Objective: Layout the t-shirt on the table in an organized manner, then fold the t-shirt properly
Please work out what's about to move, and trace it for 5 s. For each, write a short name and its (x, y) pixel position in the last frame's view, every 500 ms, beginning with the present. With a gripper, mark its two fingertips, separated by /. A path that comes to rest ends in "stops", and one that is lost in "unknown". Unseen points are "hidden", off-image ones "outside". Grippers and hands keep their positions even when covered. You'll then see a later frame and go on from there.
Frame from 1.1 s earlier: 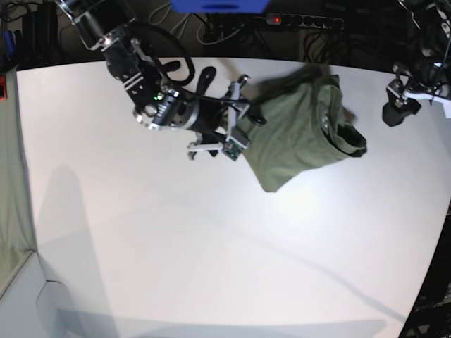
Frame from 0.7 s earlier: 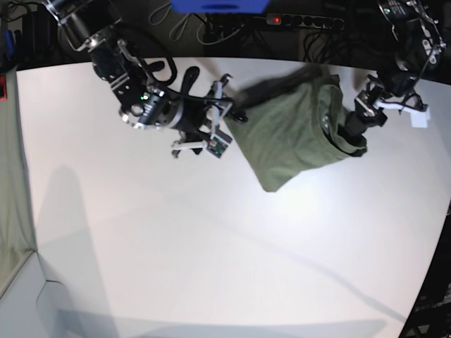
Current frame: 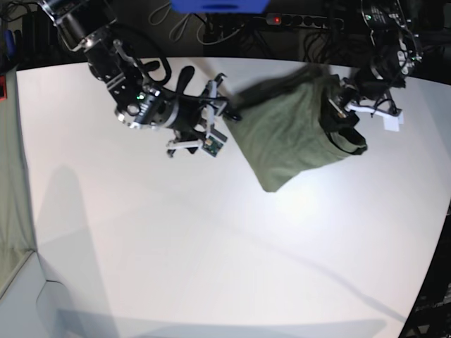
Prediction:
green t-shirt: (294, 128) (288, 130) (273, 137) (248, 142) (218, 140) (187, 139) (183, 139) (183, 147) stops
robot's left gripper: (345, 113)/(327, 130) (328, 128)/(310, 144) (312, 136)/(308, 139) (282, 160)/(278, 160) (209, 194)/(206, 189) (170, 173)/(170, 168) (165, 179)/(166, 166) (159, 222)/(162, 192) (200, 240)/(199, 211) (343, 256)/(322, 233) (437, 152)/(412, 139)
robot's right gripper: (238, 121)/(225, 138) (234, 121)/(221, 138) (204, 156)/(188, 171) (142, 167)/(122, 177) (92, 151)/(72, 157) (60, 131)/(40, 134) (57, 125)/(37, 128) (57, 125)/(38, 128) (56, 134)/(36, 137) (120, 161)/(119, 161) (195, 129)/(194, 129)

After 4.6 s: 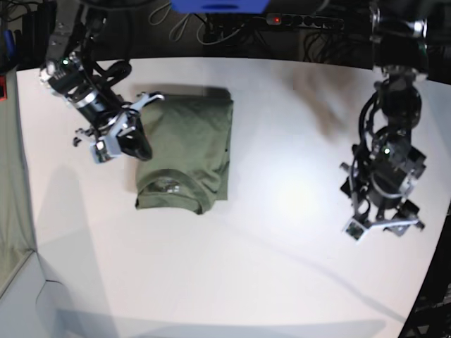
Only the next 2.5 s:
robot's left gripper: (384, 224)/(361, 204) (445, 133)/(419, 121) (431, 88)/(406, 79) (390, 32)/(389, 32) outside outside
robot's right gripper: (153, 157)/(152, 158) (194, 126)/(193, 127) (171, 138)/(170, 139) (114, 68)/(113, 68) (129, 8)/(128, 8) outside

